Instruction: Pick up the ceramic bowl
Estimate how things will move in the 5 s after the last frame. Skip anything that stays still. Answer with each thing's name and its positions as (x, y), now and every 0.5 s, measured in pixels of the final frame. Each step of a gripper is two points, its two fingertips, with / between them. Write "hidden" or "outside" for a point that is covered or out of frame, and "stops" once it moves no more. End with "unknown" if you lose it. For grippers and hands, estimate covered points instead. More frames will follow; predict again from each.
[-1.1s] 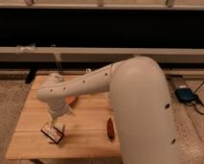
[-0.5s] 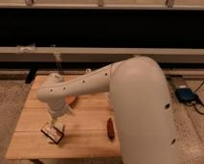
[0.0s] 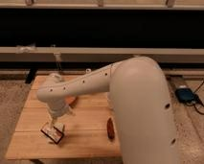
orange ceramic bowl: (62, 95) (62, 95) (62, 95) (62, 95) (62, 95) (63, 95) (64, 96) (64, 100) (64, 100) (64, 97) (62, 94)
robot's right gripper: (72, 117)/(51, 131) (72, 117)/(51, 131) (74, 112)/(54, 124) (80, 100)/(61, 111) (83, 95)/(65, 101) (83, 98)/(69, 102) (80, 100)/(77, 101) (79, 100)/(78, 100) (79, 99)/(78, 99) (78, 95)/(77, 95) (76, 91)/(75, 91)

